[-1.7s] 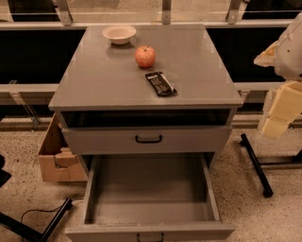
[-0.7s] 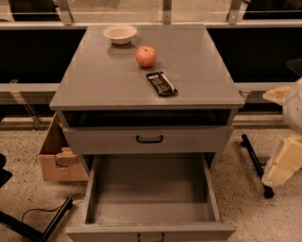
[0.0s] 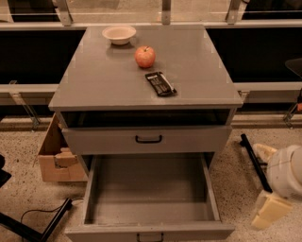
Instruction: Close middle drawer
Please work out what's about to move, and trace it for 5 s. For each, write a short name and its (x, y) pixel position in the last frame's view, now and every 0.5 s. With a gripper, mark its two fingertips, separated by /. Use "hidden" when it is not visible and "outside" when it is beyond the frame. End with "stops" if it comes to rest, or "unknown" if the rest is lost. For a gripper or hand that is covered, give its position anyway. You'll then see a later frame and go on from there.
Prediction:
gray drawer with black handle: (150, 201) (150, 201) (150, 201) (150, 201) (150, 201) (150, 201) (150, 201) (150, 201) (150, 200) (150, 189) (149, 181)
robot gripper: (254, 147)/(254, 225) (244, 163)/(241, 235) (236, 181)/(235, 240) (230, 200)/(231, 240) (223, 220)/(226, 240) (215, 240)/(218, 240) (199, 240)/(201, 240) (186, 240)/(188, 240) (182, 240)/(183, 240) (178, 237)/(180, 240) (177, 228)/(178, 232)

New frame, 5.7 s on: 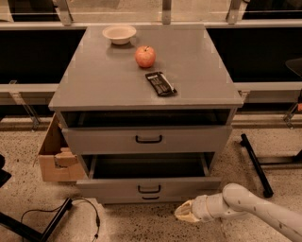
gray drawer with black handle: (149, 173) (149, 171) (149, 169) (149, 167) stops
robot gripper: (175, 213)/(176, 216) (177, 201)/(179, 204) (180, 190)/(181, 193) (183, 185)/(184, 188) (185, 181)/(186, 184) (184, 181)/(185, 184) (184, 181)/(184, 184) (183, 182)/(184, 185) (182, 182)/(183, 185) (182, 185)/(183, 188) (185, 190)/(187, 193)

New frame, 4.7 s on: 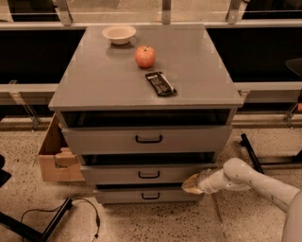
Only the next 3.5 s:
robot gripper: (182, 186)/(183, 189) (189, 193)/(191, 196) (200, 203)/(201, 206) (216, 202)/(218, 205) (235, 196)/(236, 199) (234, 194)/(235, 198) (234, 194)/(235, 198) (233, 183)/(236, 210)

